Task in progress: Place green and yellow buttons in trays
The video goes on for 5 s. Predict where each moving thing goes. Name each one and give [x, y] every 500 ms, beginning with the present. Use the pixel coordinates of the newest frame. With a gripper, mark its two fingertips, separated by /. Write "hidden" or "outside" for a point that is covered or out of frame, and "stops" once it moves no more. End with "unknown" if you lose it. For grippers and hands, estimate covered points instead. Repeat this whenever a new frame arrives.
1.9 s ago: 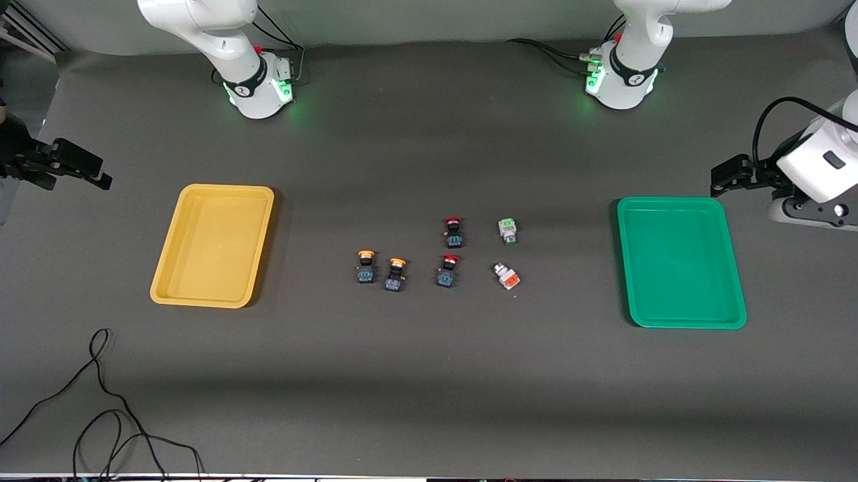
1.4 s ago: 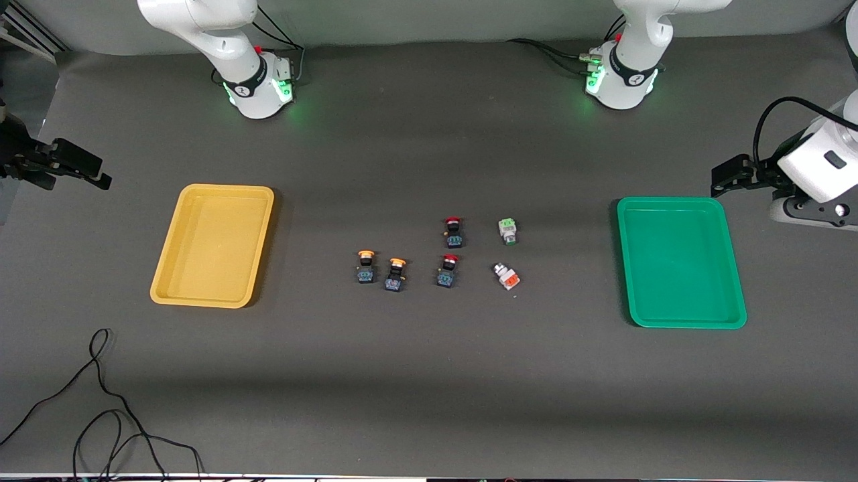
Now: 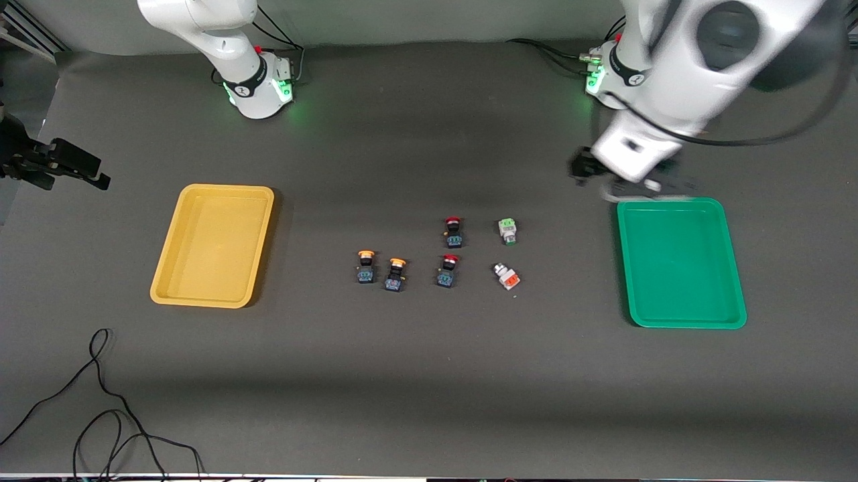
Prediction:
white button with green top: [507, 230] [507, 230] [507, 230] [507, 230] hidden hidden hidden [638, 228] [697, 244] [666, 264] [655, 269]
robot's left gripper: [584, 182]/[633, 181] [504, 161]/[548, 158] [495, 196]/[535, 192] [491, 220]/[526, 217] [492, 231]/[524, 228] [503, 235]/[517, 233] [522, 233]/[538, 230] [630, 225]/[649, 222] [683, 240]/[701, 239] [652, 267]/[668, 266] [647, 271]/[673, 271]
robot's right gripper: [54, 185]/[106, 185] [55, 184]/[106, 184] [57, 184]/[108, 184] [58, 184]/[109, 184] [70, 194]/[121, 185] [80, 209]/[130, 201] [145, 232]/[189, 221] [222, 252]/[262, 246] [275, 247]/[312, 243] [312, 253]/[347, 248] [338, 261]/[372, 258]

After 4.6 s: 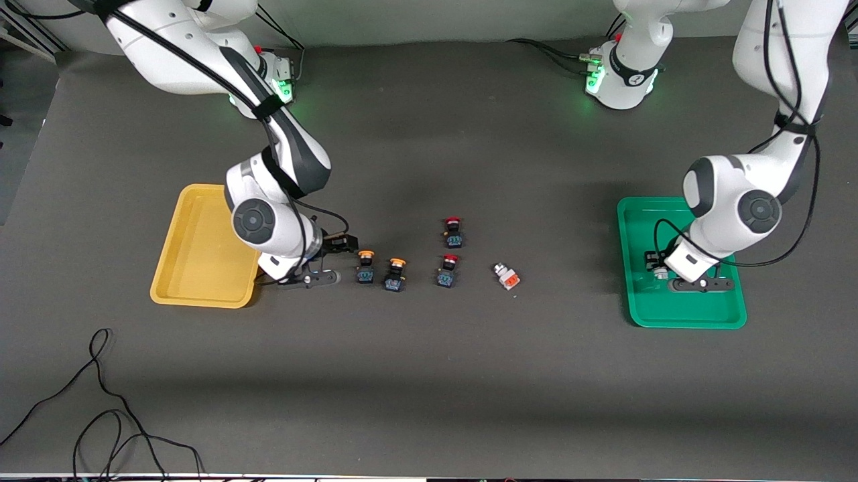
white and orange button: [507, 276] [507, 276] [507, 276] [507, 276] [507, 276] [507, 276] hidden hidden [523, 280] [586, 260] [652, 253]
black button with yellow cap: [366, 266] [366, 266] [361, 267] [356, 269] [320, 273] [247, 267] [217, 262] [228, 249] [231, 243] [231, 242] hidden
robot's left gripper: [649, 268]/[665, 268] [647, 271]/[678, 271] [692, 261]/[736, 261] [664, 263]/[709, 262] [557, 268]/[598, 259] [511, 273]/[547, 256] [494, 284]/[526, 268] [497, 284]/[518, 274] [513, 290]/[526, 282] [575, 259]/[593, 253] [691, 255]/[710, 252]
robot's right gripper: [315, 254]/[350, 250] [341, 263]/[375, 259] [342, 271]/[373, 269] [346, 275]/[361, 274] [317, 283]/[333, 283] [239, 268]/[257, 267] [202, 268]/[219, 266] [226, 254]/[240, 252] [223, 246]/[237, 245] [202, 247]/[236, 244] [180, 254]/[221, 249]

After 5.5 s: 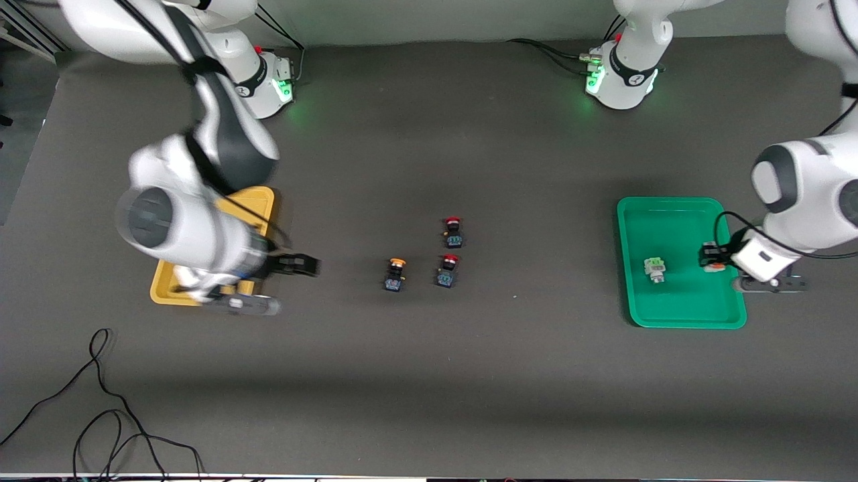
white and orange button: [712, 258] [688, 260] stops
black button with yellow cap: [394, 274] [394, 274] [398, 274] [398, 276] [384, 279] [352, 277] [260, 259] [239, 254] [217, 248] [199, 244] [201, 244]
robot's left gripper: [703, 263]/[720, 263] [680, 262]/[696, 263] [686, 267]/[724, 267] [749, 245]/[796, 247] [781, 206]/[835, 209] [728, 187]/[783, 191] [713, 185]/[768, 187] [713, 185]/[769, 188] [717, 185]/[774, 188] stops
robot's right gripper: [268, 270]/[309, 272] [347, 283]/[385, 286] [370, 282]/[405, 285] [376, 285]/[408, 290] [386, 291]/[401, 293] [349, 294]/[366, 296] [238, 275]/[256, 274] [175, 256]/[191, 253] [196, 256]/[210, 252] stops

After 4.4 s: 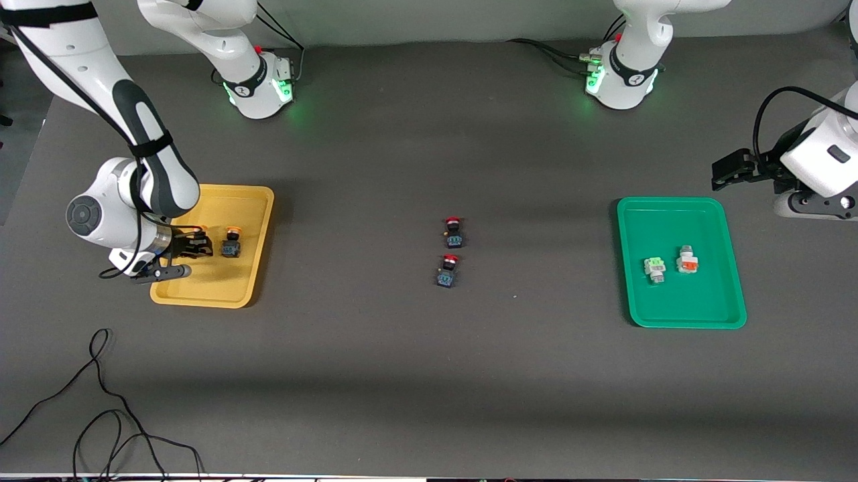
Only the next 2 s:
robot's right gripper: [195, 255]/[209, 252] [192, 256]/[210, 253] [156, 250]/[191, 246] [119, 228]/[160, 225] [31, 195]/[82, 193]

